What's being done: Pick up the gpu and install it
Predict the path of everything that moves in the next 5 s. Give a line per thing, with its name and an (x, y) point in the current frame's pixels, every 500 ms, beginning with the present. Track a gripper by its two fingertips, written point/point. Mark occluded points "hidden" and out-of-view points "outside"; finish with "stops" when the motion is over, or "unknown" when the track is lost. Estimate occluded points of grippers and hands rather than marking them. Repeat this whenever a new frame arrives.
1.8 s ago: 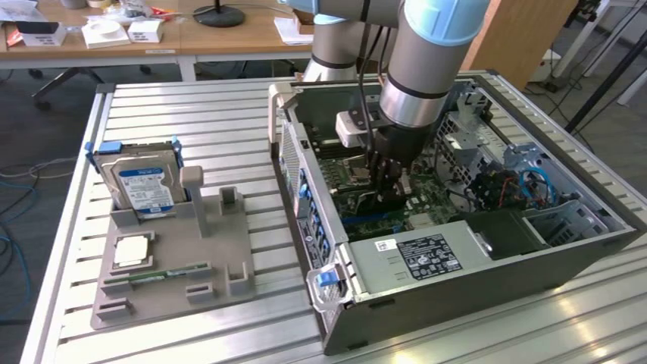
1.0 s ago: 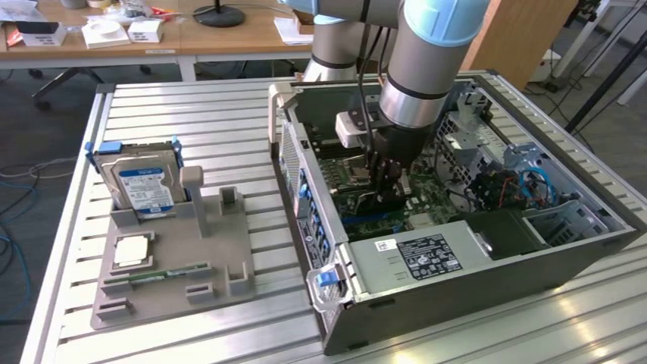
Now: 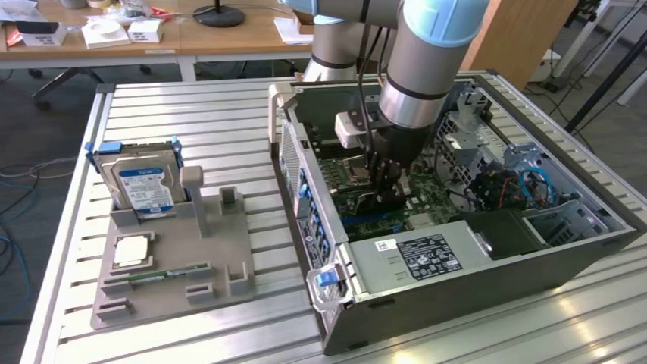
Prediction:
gripper: (373, 198)/(377, 206) (373, 198)/(377, 206) (373, 198)/(377, 206) (373, 198)/(377, 206) (372, 197)/(377, 207) (372, 196)/(377, 207) (372, 196)/(378, 207) (373, 193)/(379, 204) (374, 189)/(380, 200) (376, 184)/(382, 195) (378, 178)/(384, 189)

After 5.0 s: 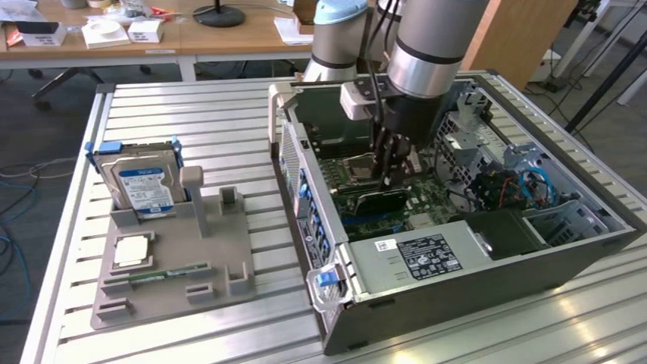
gripper: (378, 178)/(384, 189) (380, 173)/(386, 184) (381, 169)/(387, 180) (381, 167)/(388, 179) (381, 167)/(388, 179) (381, 167)/(388, 179) (383, 171)/(386, 176) (384, 173)/(384, 173) (384, 173)/(384, 173) (383, 176)/(383, 176) (382, 180)/(382, 180)

